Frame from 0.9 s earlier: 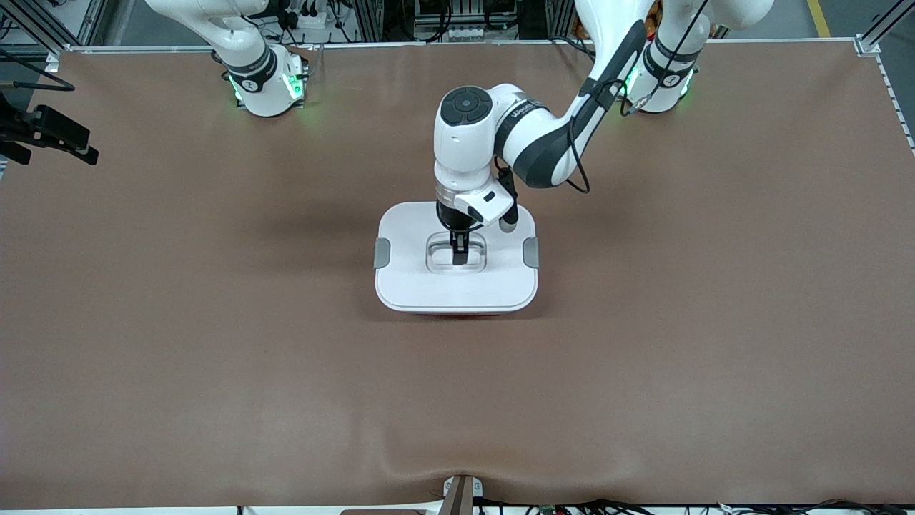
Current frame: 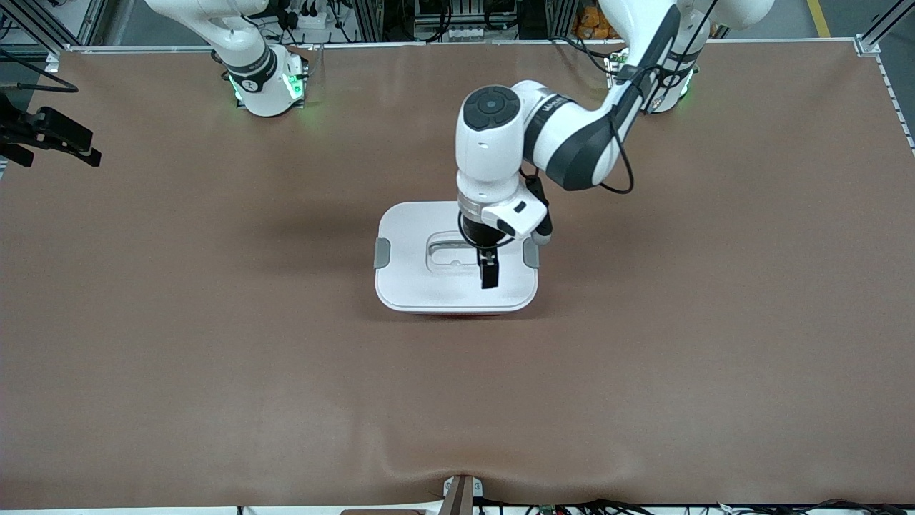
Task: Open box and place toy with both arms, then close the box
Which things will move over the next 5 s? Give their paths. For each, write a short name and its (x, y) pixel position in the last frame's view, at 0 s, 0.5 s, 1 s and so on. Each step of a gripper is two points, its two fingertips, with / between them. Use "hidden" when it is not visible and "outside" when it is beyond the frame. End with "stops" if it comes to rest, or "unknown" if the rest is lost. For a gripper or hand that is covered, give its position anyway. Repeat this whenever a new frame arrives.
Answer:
robot's left gripper: (487, 287)/(481, 248) (518, 300)/(515, 258) (570, 305)/(566, 260) (624, 315)/(623, 267) (684, 316)/(691, 267) (729, 308)/(752, 263) (773, 283)/(813, 247) (806, 243)/(858, 217) (802, 187)/(857, 170) (801, 176)/(859, 166) (804, 191)/(865, 186)
robot's right gripper: (34, 161)/(97, 161) (34, 166)/(97, 167) (35, 167)/(97, 167) (37, 168)/(99, 168) (37, 169)/(99, 169) (37, 170)/(99, 169) (36, 170)/(99, 169) (28, 171)/(91, 167) (43, 160)/(103, 165) (54, 165)/(114, 169) (54, 165)/(114, 169)

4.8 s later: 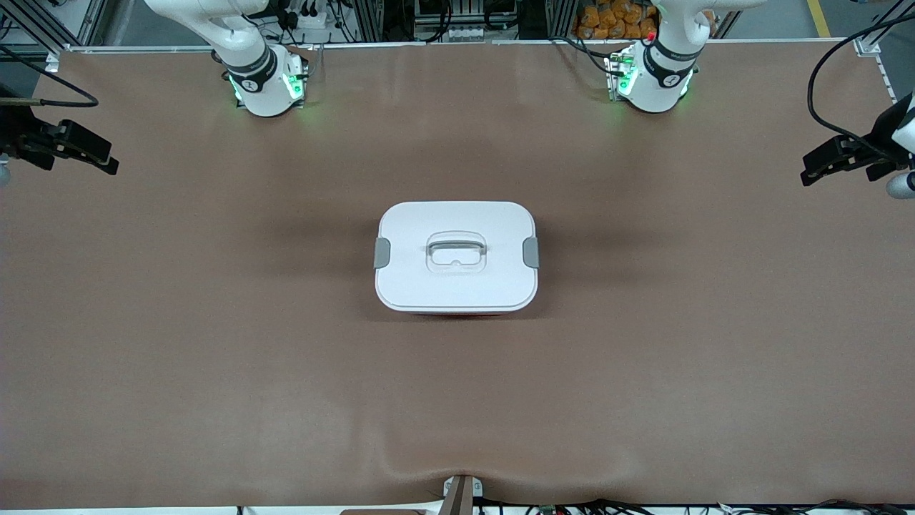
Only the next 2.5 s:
robot's left gripper: (805, 182)/(865, 177) (802, 193)/(861, 189) (779, 188)/(838, 188) (779, 186)/(838, 185) (783, 186)/(843, 185) (788, 186)/(848, 184)

